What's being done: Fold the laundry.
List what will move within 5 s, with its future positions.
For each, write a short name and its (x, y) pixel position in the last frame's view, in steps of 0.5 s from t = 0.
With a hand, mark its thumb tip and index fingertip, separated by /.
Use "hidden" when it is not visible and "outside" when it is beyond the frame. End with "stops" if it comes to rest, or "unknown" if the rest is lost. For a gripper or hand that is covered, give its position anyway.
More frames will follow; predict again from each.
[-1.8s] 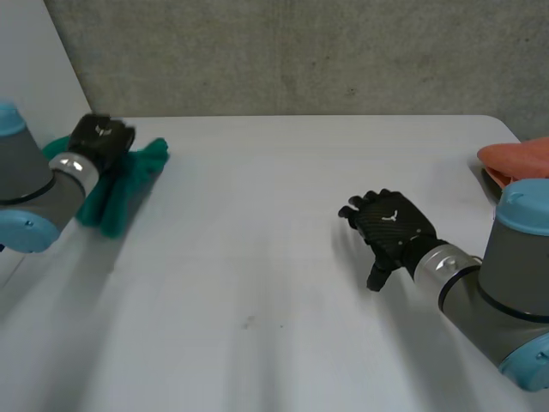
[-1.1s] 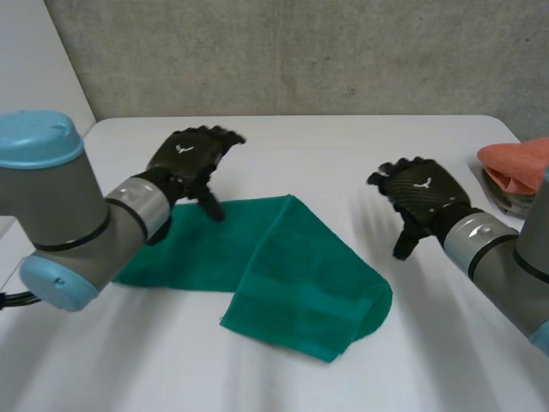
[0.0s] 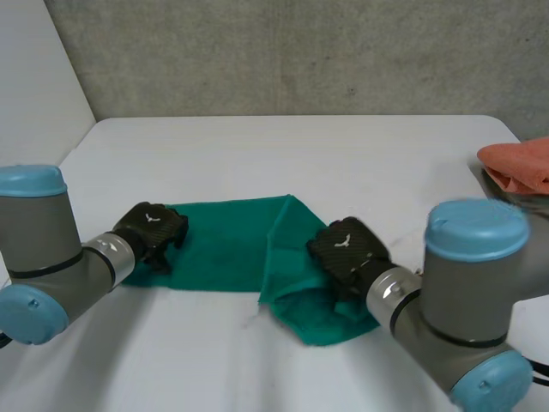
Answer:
green towel: (257, 261) (267, 261) (290, 240) (307, 242) (299, 241) (262, 180) (285, 60) (288, 169) (274, 214) (280, 192) (268, 197)
left robot hand: (166, 271)/(179, 245) (162, 272)/(176, 249) (154, 245)/(172, 201) (164, 283)/(183, 240) (147, 256)/(162, 231) (100, 138)/(118, 112) (113, 66)/(130, 47) (154, 165)/(176, 114) (197, 229)/(219, 170) (228, 224)/(239, 194) (192, 160)/(203, 137)
right robot hand: (341, 294)/(312, 251) (374, 271)/(351, 234) (427, 199)/(404, 164) (452, 191)/(430, 162) (449, 196)/(428, 167) (474, 129)/(450, 102) (476, 21)/(454, 17) (433, 79)/(412, 60) (391, 63)/(371, 32) (396, 20)/(369, 3) (393, 92)/(376, 67)

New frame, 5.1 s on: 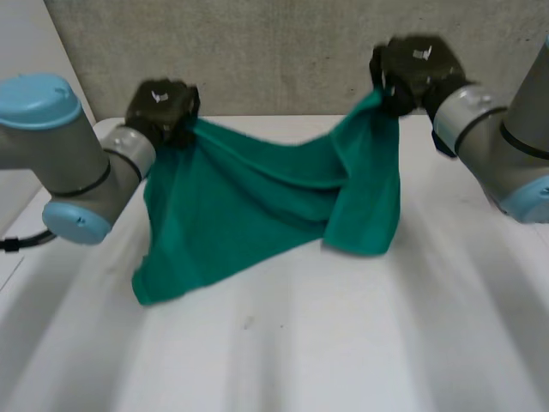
green towel: (264, 199) (257, 92) (275, 236) (276, 239) (277, 239) (281, 241) (283, 244) (284, 244) (285, 245) (287, 245) (293, 238)
left robot hand: (182, 144)/(193, 122) (124, 92)/(139, 65) (184, 275)/(200, 234) (160, 255)/(181, 192) (151, 258)/(175, 198) (153, 272)/(181, 215) (157, 285)/(187, 235) (164, 283)/(192, 243) (177, 274)/(201, 244) (182, 287)/(213, 241) (177, 275)/(207, 235)
right robot hand: (392, 112)/(377, 84) (417, 62)/(401, 44) (412, 254)/(388, 217) (417, 288)/(367, 219) (388, 316)/(351, 268) (416, 292)/(387, 252) (451, 269)/(424, 226) (451, 273)/(423, 230) (451, 282)/(423, 237) (452, 280)/(423, 235) (459, 269)/(431, 227)

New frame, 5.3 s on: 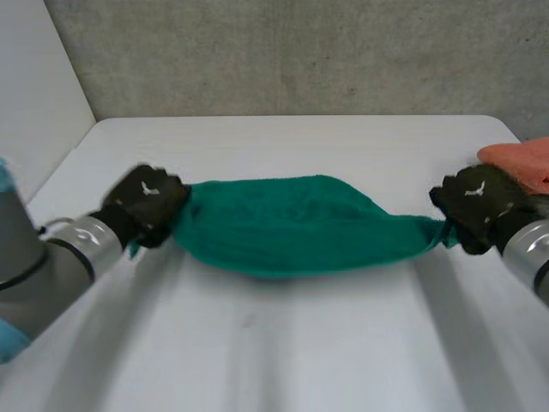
green towel: (297, 227) (281, 246) (288, 231) (293, 219) (295, 219) (297, 219) (296, 221) (296, 229) (300, 266) (309, 243) (310, 232)
left robot hand: (154, 243)/(182, 211) (146, 245)/(166, 219) (158, 246)/(174, 219) (166, 244)/(180, 215) (159, 234)/(174, 202) (156, 237)/(170, 208) (152, 265)/(163, 233) (135, 280)/(149, 249) (106, 311)/(135, 271) (152, 218)/(167, 192) (179, 201)/(195, 156)
right robot hand: (470, 250)/(443, 213) (443, 245)/(413, 220) (438, 255)/(403, 231) (429, 266)/(393, 234) (423, 297)/(404, 244) (440, 296)/(419, 246) (455, 279)/(436, 243) (474, 285)/(447, 252) (509, 321)/(462, 282) (467, 230)/(438, 196) (448, 210)/(428, 162)

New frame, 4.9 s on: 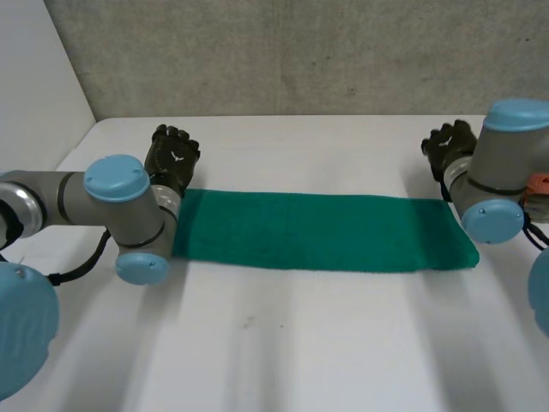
green towel: (311, 232) (309, 232) (361, 235) (310, 231) (288, 235) (296, 240) (313, 241) (314, 244) (311, 245) (285, 244) (276, 248)
left robot hand: (182, 191)/(196, 149) (168, 245)/(187, 180) (161, 254)/(181, 183) (137, 240)/(151, 164) (173, 233)/(191, 157) (200, 234)/(223, 157) (195, 237)/(217, 159) (201, 234)/(221, 156) (204, 232)/(223, 153) (197, 231)/(215, 151) (225, 244)/(242, 164)
right robot hand: (447, 197)/(425, 148) (453, 261)/(440, 218) (530, 250)/(518, 217) (314, 225)/(283, 190) (323, 257)/(296, 224) (390, 266)/(366, 233) (413, 248)/(386, 211) (411, 274)/(387, 231) (389, 293)/(366, 247) (294, 285)/(259, 248) (294, 262)/(265, 208)

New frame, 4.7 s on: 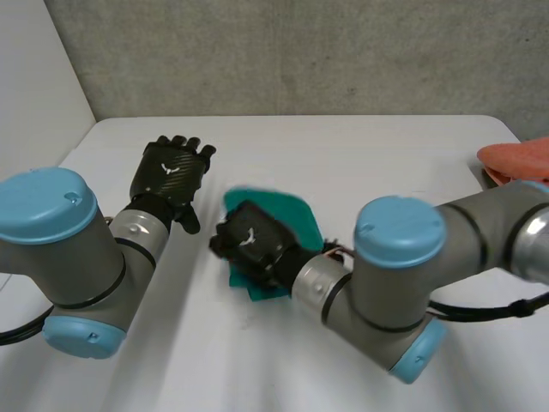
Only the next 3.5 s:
green towel: (274, 244) (276, 251) (274, 253) (274, 253) (297, 243) (354, 219) (412, 195) (446, 180)
left robot hand: (194, 230)/(212, 150) (246, 253)/(262, 173) (226, 270)/(247, 198) (258, 203)/(300, 118) (267, 211)/(318, 126) (266, 218)/(317, 134) (265, 225)/(317, 141) (265, 229)/(317, 146)
right robot hand: (256, 282)/(216, 249) (318, 249)/(298, 180) (332, 264)/(306, 202) (316, 278)/(285, 206) (320, 284)/(291, 220) (375, 239)/(347, 187) (430, 194)/(404, 153) (463, 167)/(437, 133)

